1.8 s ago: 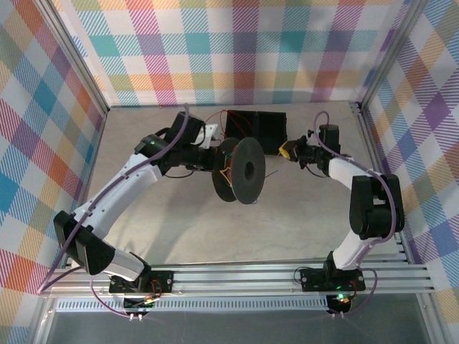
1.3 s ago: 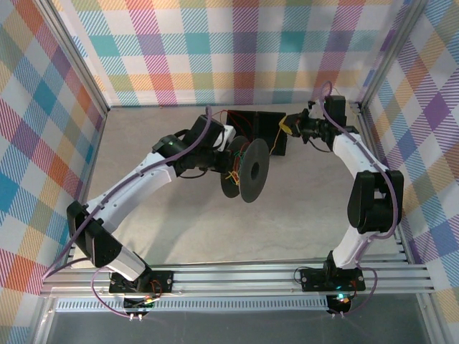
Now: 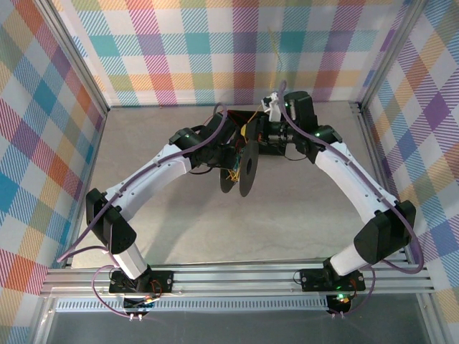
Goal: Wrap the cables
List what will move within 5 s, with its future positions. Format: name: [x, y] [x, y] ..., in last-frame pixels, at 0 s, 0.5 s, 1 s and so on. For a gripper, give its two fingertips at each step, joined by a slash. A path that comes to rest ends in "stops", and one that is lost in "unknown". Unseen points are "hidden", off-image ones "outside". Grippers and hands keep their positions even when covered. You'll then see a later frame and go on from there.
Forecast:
dark grey cable spool: [239, 166] [238, 168] [236, 171] [234, 175] [233, 176] [216, 167] [198, 153] [195, 156] [203, 178] [206, 184] [208, 186]
thin yellow cable: [249, 128] [245, 136] [243, 127] [242, 124] [241, 117] [228, 112] [210, 138] [200, 139] [208, 130] [214, 133] [218, 137]
robot's left gripper: [232, 156]/[233, 156] [231, 158]/[233, 158] [231, 161]/[232, 162] [229, 167]/[230, 168] [229, 166]/[230, 166] [209, 155]/[210, 155] [183, 140]/[184, 140] [179, 141]/[180, 141] [197, 171]/[198, 171] [202, 174]/[203, 174] [204, 175]/[205, 175]
robot's right gripper: [243, 130]/[243, 130] [243, 126]/[244, 126] [244, 113]/[246, 114] [244, 106]/[246, 107] [245, 104]/[245, 104] [229, 130]/[229, 130] [215, 177]/[216, 177] [229, 163]/[239, 164] [224, 109]/[240, 115] [217, 116]/[232, 121] [219, 109]/[227, 112]

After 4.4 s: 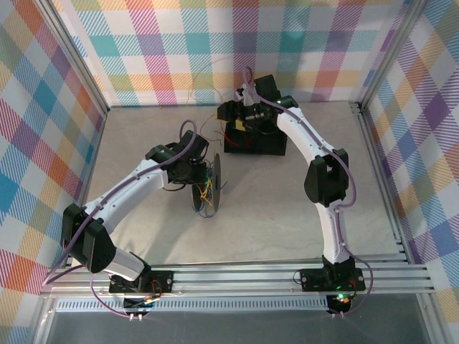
dark grey cable spool: [206, 183] [208, 186] [210, 186] [210, 184] [207, 176] [186, 165] [178, 149] [188, 143] [199, 143] [214, 156] [229, 168]
thin yellow cable: [214, 133] [217, 136] [219, 140] [219, 138] [215, 129] [200, 145] [206, 166] [217, 156] [219, 148] [227, 140] [232, 137]
robot's left gripper: [201, 173]/[202, 173] [203, 175]/[205, 175] [204, 175]/[206, 175] [205, 174]/[206, 174] [203, 166]/[204, 166] [178, 158]/[179, 158] [162, 144]/[163, 143] [170, 139]/[171, 138] [184, 140]/[184, 139] [199, 151]/[200, 151] [219, 161]/[220, 161]
robot's right gripper: [217, 117]/[233, 123] [219, 107]/[227, 109] [223, 108]/[230, 111] [227, 105]/[228, 105] [213, 92]/[213, 92] [204, 135]/[205, 135] [222, 175]/[223, 175] [234, 176]/[234, 176] [235, 163]/[236, 163] [240, 150]/[240, 150] [245, 147]/[246, 147]

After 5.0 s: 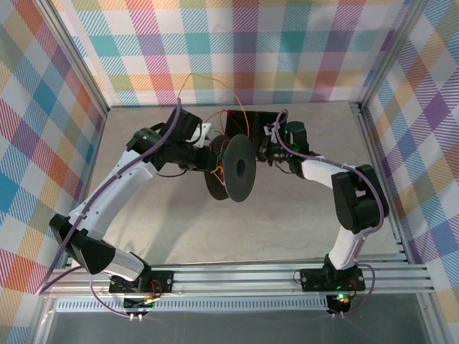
dark grey cable spool: [229, 168] [228, 181] [223, 196] [220, 197] [220, 197] [222, 198] [226, 197] [230, 196] [231, 192] [229, 185] [213, 169]
thin yellow cable: [232, 137] [236, 153] [256, 206] [255, 208] [255, 208] [255, 205] [257, 188] [259, 171] [253, 159] [241, 150] [221, 139]
robot's left gripper: [219, 161]/[220, 162] [220, 171]/[221, 172] [216, 184]/[218, 184] [214, 184]/[215, 185] [214, 185]/[215, 186] [214, 186]/[215, 187] [215, 187]/[216, 188] [220, 187]/[221, 188] [226, 182]/[227, 182] [225, 176]/[226, 177] [204, 159]/[205, 159]
robot's right gripper: [246, 147]/[246, 147] [244, 132]/[245, 134] [244, 122]/[246, 124] [260, 141]/[271, 146] [284, 189]/[300, 194] [279, 194]/[292, 199] [289, 196]/[289, 196] [290, 137]/[290, 137] [274, 100]/[274, 100] [247, 95]/[247, 95] [222, 104]/[222, 104]

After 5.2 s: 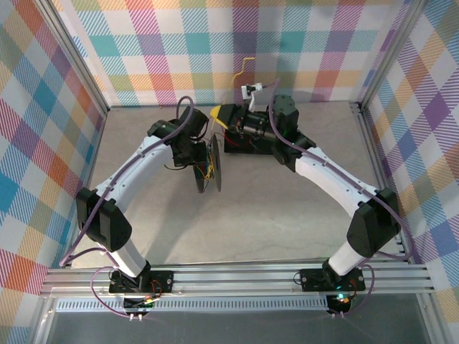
dark grey cable spool: [207, 163] [198, 159] [198, 154] [199, 148] [200, 143] [201, 146] [202, 150] [198, 146] [196, 144] [196, 144] [183, 133]
thin yellow cable: [214, 135] [206, 143] [211, 148] [216, 153] [221, 158] [223, 160] [224, 163] [227, 165] [226, 168] [221, 174] [213, 165]
robot's left gripper: [199, 156]/[201, 156] [188, 153]/[190, 152] [175, 145]/[176, 145] [180, 143]/[181, 142] [186, 140]/[187, 140] [191, 146]/[192, 146] [188, 147]/[189, 146] [184, 144]/[184, 143] [183, 142]/[184, 142] [182, 142]/[183, 142] [171, 134]/[173, 133]
robot's right gripper: [213, 109]/[213, 109] [198, 148]/[198, 148] [210, 183]/[210, 183] [225, 182]/[225, 182] [228, 158]/[228, 158] [232, 157]/[233, 158] [242, 158]/[249, 163] [246, 164]/[259, 172] [255, 171]/[269, 176] [254, 161]/[270, 164] [256, 170]/[269, 183]

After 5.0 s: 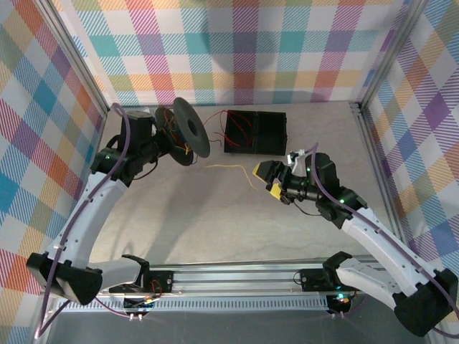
dark grey cable spool: [182, 132] [191, 130] [193, 132] [196, 133] [203, 139] [217, 150] [220, 159] [211, 162] [207, 159] [205, 159] [200, 160]
thin yellow cable: [212, 164] [217, 165] [217, 163] [217, 161] [219, 157] [224, 149] [219, 145] [208, 152] [205, 158] [201, 160] [199, 165]
robot's left gripper: [172, 133]/[173, 133] [182, 133]/[183, 133] [183, 133]/[184, 133] [183, 135]/[185, 135] [192, 141]/[193, 141] [210, 153]/[211, 153] [212, 152]/[214, 152] [201, 154]/[202, 154] [196, 152]/[198, 151] [195, 155]/[196, 154] [190, 155]/[191, 155]
robot's right gripper: [256, 169]/[268, 183] [248, 161]/[251, 185] [249, 164]/[249, 187] [251, 171]/[250, 180] [261, 173]/[261, 173] [272, 108]/[272, 108] [222, 86]/[223, 87] [207, 123]/[207, 123] [202, 151]/[203, 151] [205, 173]/[205, 173] [207, 184]/[207, 184]

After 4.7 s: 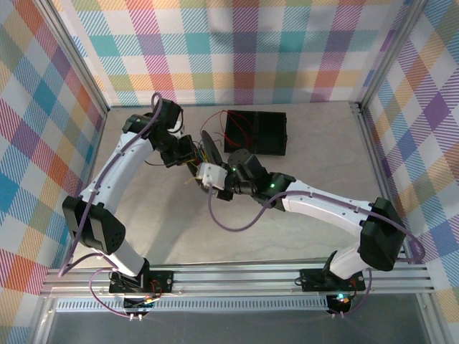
dark grey cable spool: [204, 161] [196, 160] [195, 154] [193, 149] [191, 143] [186, 142] [181, 140] [187, 141] [195, 146] [198, 145] [200, 149]
thin yellow cable: [199, 163] [199, 167] [195, 163] [191, 158] [187, 154] [186, 154] [184, 155] [190, 157] [195, 159] stops
robot's left gripper: [194, 155]/[195, 155] [189, 151]/[190, 151] [190, 142]/[191, 142] [183, 145]/[184, 144] [178, 144]/[179, 143] [175, 153]/[177, 152] [175, 149]/[176, 148] [177, 150]/[178, 149] [185, 148]/[186, 148] [189, 145]/[190, 145] [190, 150]/[191, 149]
robot's right gripper: [206, 179]/[206, 179] [207, 182]/[206, 182] [206, 172]/[202, 170] [207, 207]/[203, 187] [208, 198]/[216, 187] [190, 171]/[197, 176] [180, 167]/[185, 173] [184, 172]/[184, 172] [214, 176]/[214, 176] [218, 168]/[218, 167] [216, 169]/[216, 169]

